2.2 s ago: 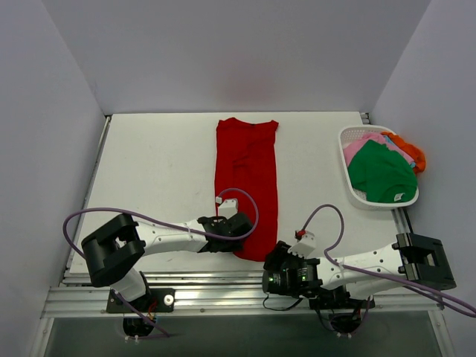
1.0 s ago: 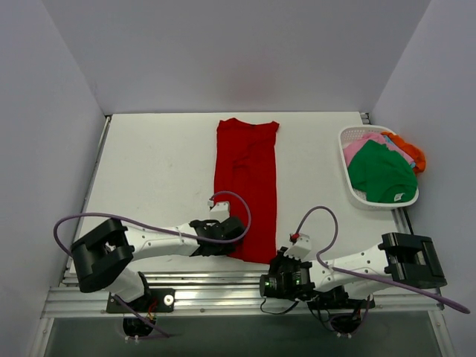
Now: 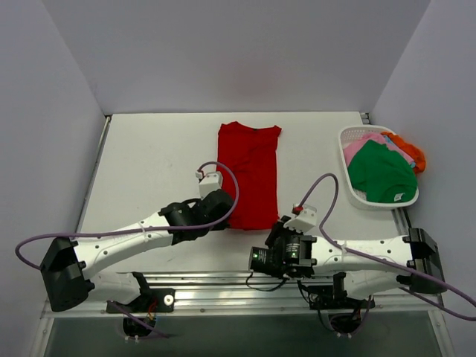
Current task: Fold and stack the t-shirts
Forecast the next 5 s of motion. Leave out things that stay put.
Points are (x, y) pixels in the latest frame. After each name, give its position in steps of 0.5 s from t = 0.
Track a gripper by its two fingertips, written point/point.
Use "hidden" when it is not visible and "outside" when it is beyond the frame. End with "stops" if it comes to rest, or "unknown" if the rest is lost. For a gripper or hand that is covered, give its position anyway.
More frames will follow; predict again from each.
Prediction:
red t-shirt: (248, 177) (245, 168) (243, 169) (245, 167) (242, 164) stops
left gripper: (229, 224)/(225, 228) (225, 196)/(222, 200) (224, 175)/(221, 179) (228, 165)/(225, 169) (228, 160)/(225, 163) (225, 122)/(233, 140) (206, 105)/(219, 129) (188, 109)/(204, 132) (181, 115)/(199, 137) stops
right gripper: (280, 221)/(276, 225) (264, 193)/(260, 196) (257, 175)/(253, 178) (255, 164)/(252, 167) (263, 158)/(260, 161) (266, 151)/(263, 155) (261, 156)/(258, 161) (249, 169)/(245, 173) (242, 175)/(238, 179) (245, 170)/(242, 175) (245, 171)/(242, 175)

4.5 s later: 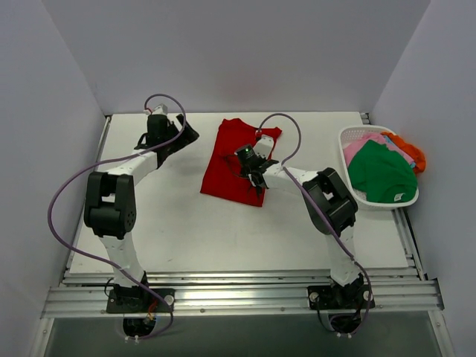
left gripper: (180, 115)/(199, 136) (180, 115)/(199, 137) (180, 115)/(199, 137) (180, 116)/(199, 137) (181, 116)/(199, 137) (180, 118)/(199, 139) (180, 135)/(199, 156) (186, 157)/(206, 176) (190, 165)/(211, 182) (198, 179)/(207, 187) (194, 169)/(209, 181)
right gripper: (245, 170)/(242, 175) (245, 171)/(242, 175) (246, 171)/(242, 175) (248, 163)/(244, 167) (250, 155)/(247, 159) (255, 144)/(260, 151) (272, 139)/(272, 156) (277, 157)/(262, 181) (263, 173)/(250, 195) (259, 186)/(253, 197) (258, 194)/(255, 199)

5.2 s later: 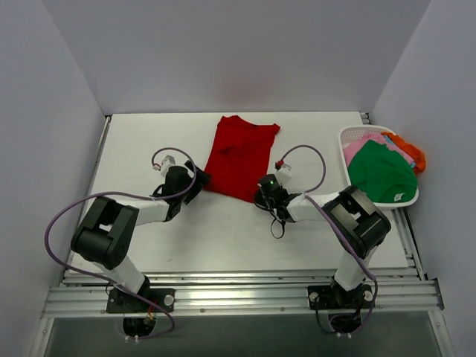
red t-shirt: (239, 158) (239, 158) (238, 162) (234, 169) (231, 171) (230, 168) (230, 165) (230, 154) (231, 151) (231, 151) (234, 147)
left gripper: (190, 160)/(210, 177) (190, 159)/(213, 174) (200, 176)/(211, 184) (205, 186)/(207, 190) (206, 179)/(208, 183) (204, 169)/(206, 173) (201, 153)/(203, 157) (181, 104)/(198, 118) (169, 105)/(197, 122) (202, 144)/(205, 163) (215, 155)/(211, 166)
right gripper: (258, 194)/(255, 199) (258, 194)/(255, 199) (261, 197)/(258, 201) (264, 199)/(261, 204) (258, 186)/(255, 190) (253, 170)/(250, 174) (250, 154)/(247, 159) (252, 132)/(263, 143) (274, 109)/(264, 131) (302, 125)/(279, 150) (312, 137)/(288, 160)

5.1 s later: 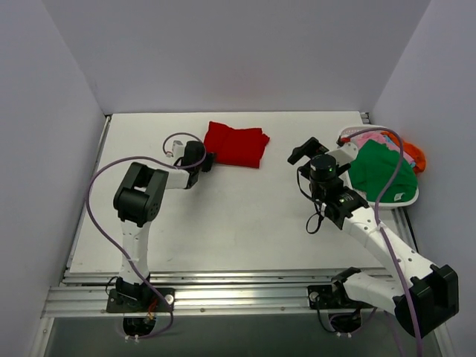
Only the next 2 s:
red t-shirt: (235, 146) (197, 132) (143, 136) (139, 137) (136, 138)
left gripper: (214, 155)/(212, 161) (176, 139)/(174, 145) (122, 136)/(125, 144) (106, 108)/(127, 124) (95, 88)/(129, 110)
right gripper: (313, 138)/(289, 161) (311, 139)/(287, 162) (306, 140)/(283, 164) stops

